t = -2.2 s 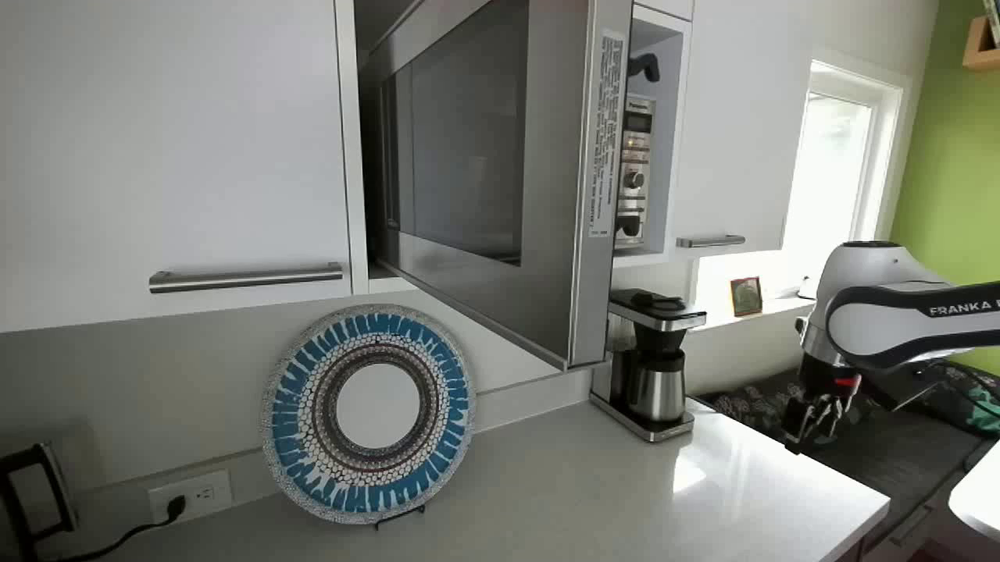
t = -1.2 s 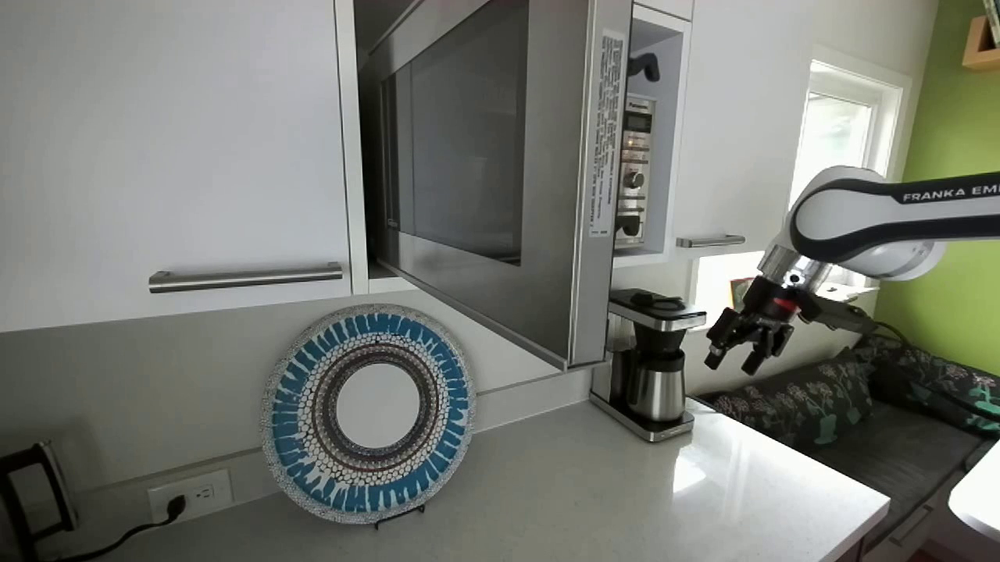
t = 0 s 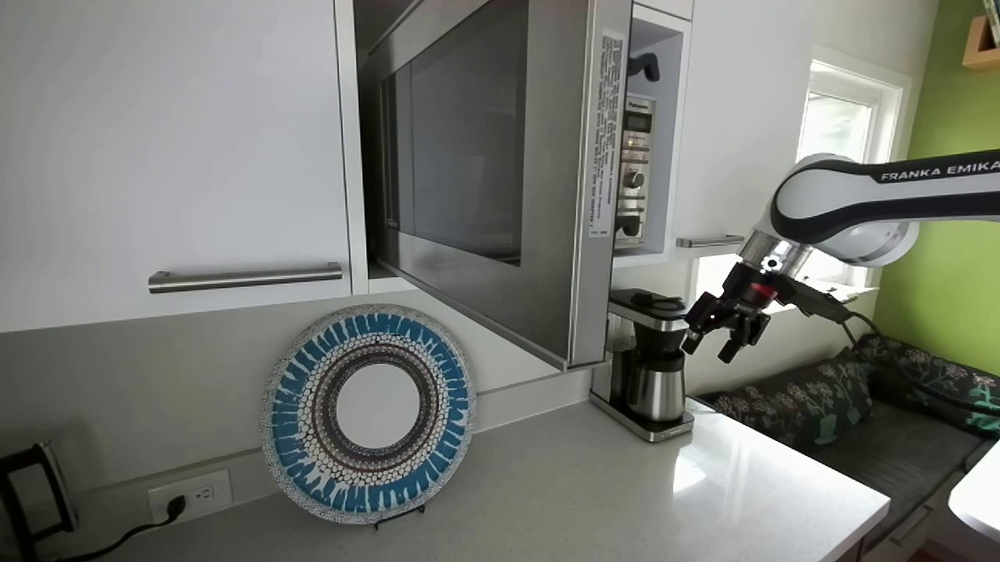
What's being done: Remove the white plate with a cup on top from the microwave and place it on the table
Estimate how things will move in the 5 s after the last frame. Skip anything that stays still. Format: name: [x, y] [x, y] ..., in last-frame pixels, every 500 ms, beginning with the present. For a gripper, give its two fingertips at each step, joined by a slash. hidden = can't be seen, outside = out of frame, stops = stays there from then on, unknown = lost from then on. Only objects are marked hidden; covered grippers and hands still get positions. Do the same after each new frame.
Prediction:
gripper: [723, 360]/[689, 353] [719, 359]/[685, 339] [680, 341]/[646, 309] [665, 332]/[632, 299] [635, 294]/[615, 241] [589, 253]/[576, 193] [556, 230]/[544, 172] [554, 227]/[542, 170] [543, 222]/[533, 168] [531, 228]/[520, 177] [515, 213]/[508, 185]

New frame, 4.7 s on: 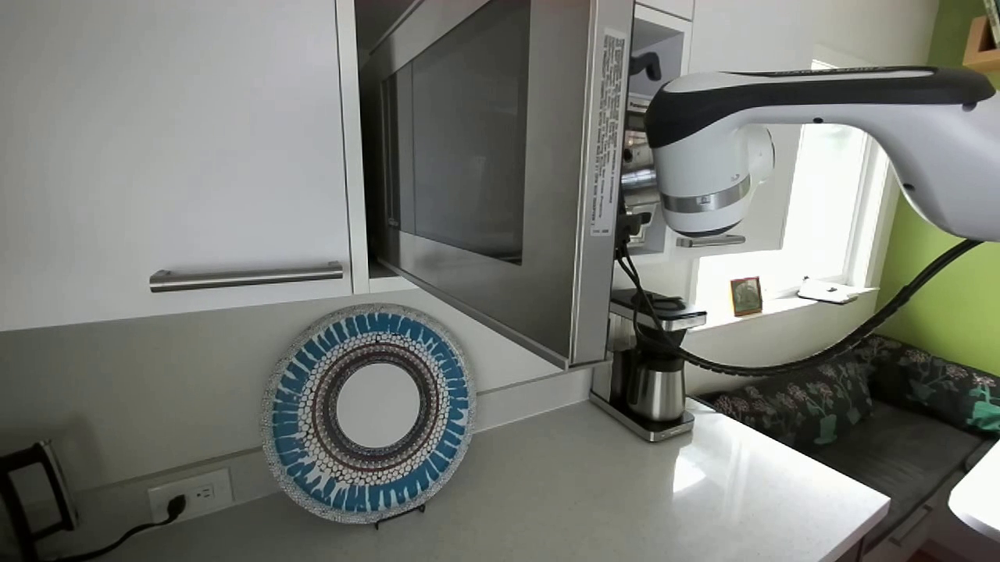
gripper: [523, 223]/[513, 178] [513, 215]/[507, 189] [521, 220]/[510, 172] [521, 223]/[510, 173] [519, 223]/[508, 181] [509, 218]/[505, 203] [506, 213]/[506, 210] [515, 211]/[515, 209] [525, 217]/[525, 215] [536, 222]/[536, 219] [545, 234]/[536, 203]

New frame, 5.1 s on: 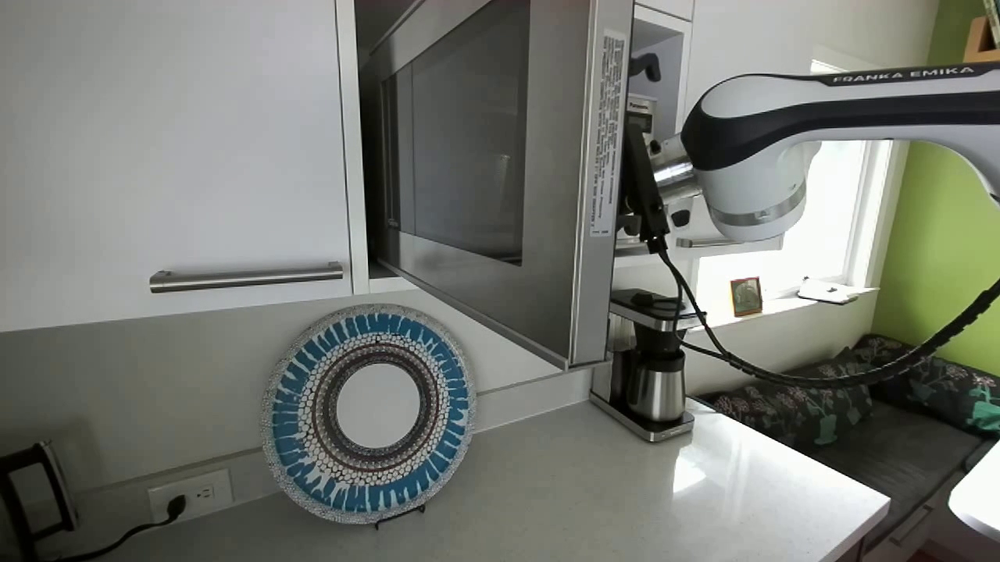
gripper: [547, 236]/[536, 200] [551, 243]/[536, 192] [533, 233]/[526, 207] [526, 220]/[525, 220] [526, 219]/[525, 219] [535, 208]/[535, 207] [541, 208]/[540, 207] [563, 208]/[563, 207] [596, 226]/[596, 225] [617, 239]/[617, 238] [617, 240]/[617, 239]

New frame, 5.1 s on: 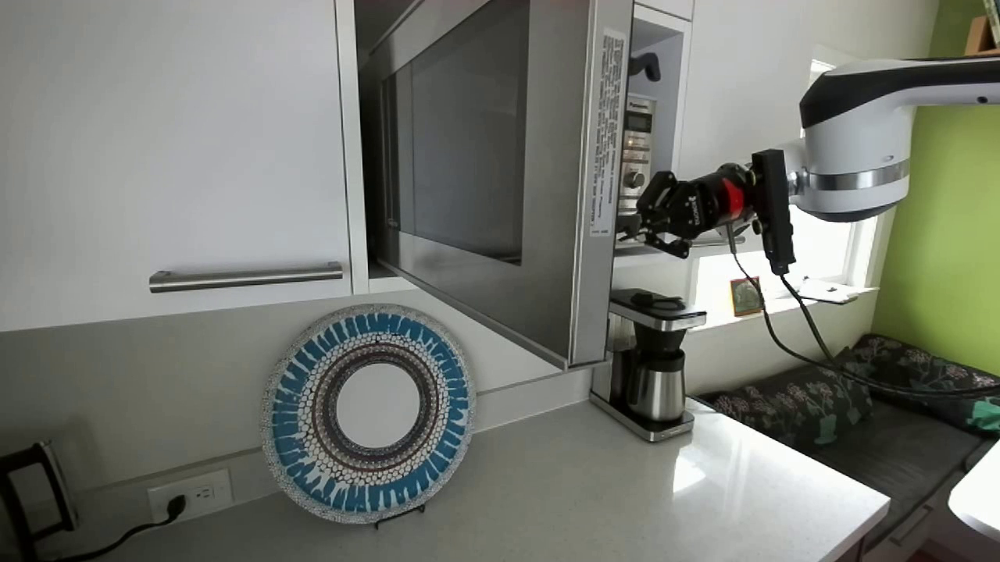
white paper plate: [567, 242] [588, 250] [636, 279] [644, 310] [651, 341] [654, 373] [652, 408] [658, 439] [661, 451] [657, 468] [649, 482]
speckled paper cup: hidden hidden [617, 242] [625, 274] [632, 305] [637, 337] [637, 371] [646, 404] [652, 418] [650, 435] [642, 450]
gripper: [617, 240]/[617, 239] [636, 251]/[636, 251] [678, 281]/[678, 280] [702, 330]/[702, 329] [694, 352]/[694, 351] [691, 356]/[691, 355] [682, 392]/[682, 392] [684, 416]/[684, 415] [684, 427]/[684, 427] [681, 448]/[681, 448] [675, 463]/[675, 462]

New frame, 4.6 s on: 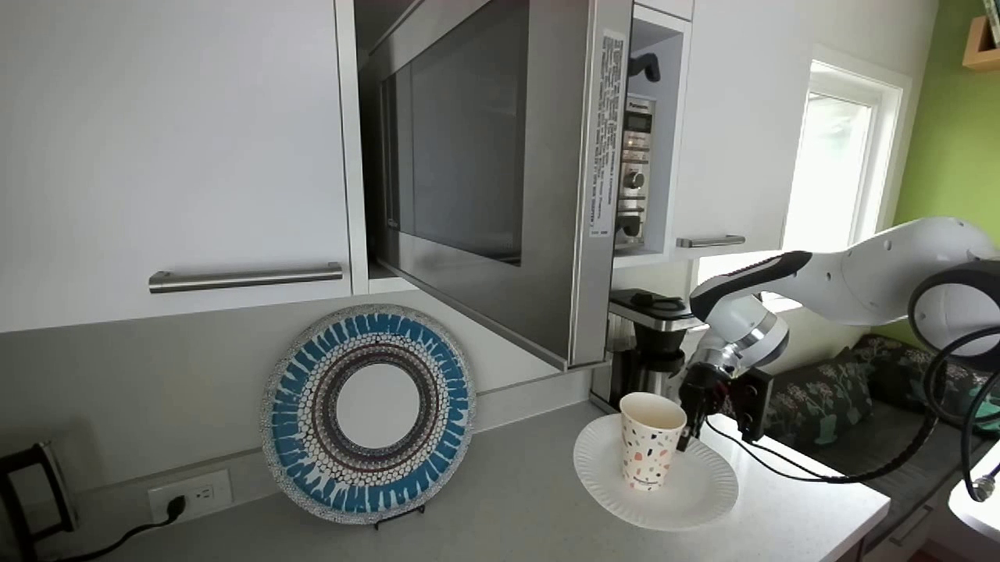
white paper plate: [656, 471] [647, 485] [642, 486] [637, 486] [636, 495] [633, 505] [630, 514] [628, 518] stops
speckled paper cup: [650, 439] [640, 453] [634, 455] [630, 456] [627, 465] [621, 478] [615, 492] [613, 498] [614, 501] stops
gripper: [679, 451]/[679, 451] [675, 465]/[675, 465] [669, 469]/[669, 469] [667, 469]/[667, 469] [666, 474]/[666, 474] [664, 483]/[664, 482] [659, 491]/[659, 491] [658, 494]/[657, 494] stops

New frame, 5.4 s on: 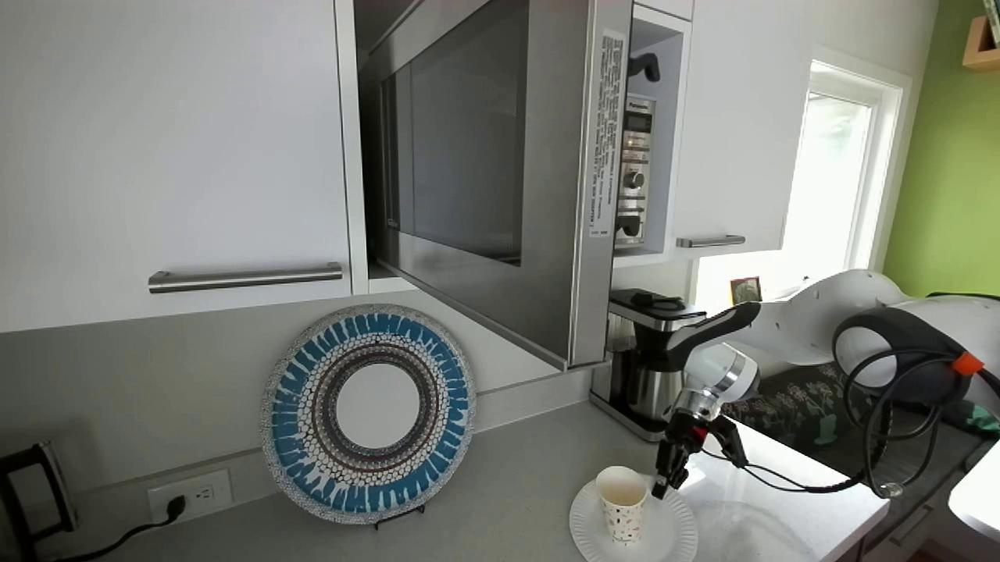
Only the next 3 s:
gripper: [660, 501]/[659, 498] [664, 503]/[657, 491] [669, 489]/[657, 472] [669, 476]/[654, 462] [688, 463]/[673, 453] [702, 457]/[687, 447] [712, 454]/[698, 446]

